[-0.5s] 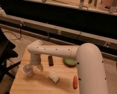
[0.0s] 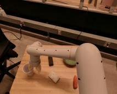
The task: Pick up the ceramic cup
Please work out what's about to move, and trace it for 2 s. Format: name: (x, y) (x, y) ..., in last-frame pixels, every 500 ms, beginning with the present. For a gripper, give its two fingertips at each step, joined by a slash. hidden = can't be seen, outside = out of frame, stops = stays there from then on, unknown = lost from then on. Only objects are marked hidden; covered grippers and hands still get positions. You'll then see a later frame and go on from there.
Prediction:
pale lavender cup: (29, 70) (28, 69) (29, 68) (29, 66) (29, 64)
robot gripper: (29, 70)/(39, 74) (30, 70)/(35, 72) (32, 68)/(34, 70) (32, 66)/(34, 68) (32, 64)/(34, 66)

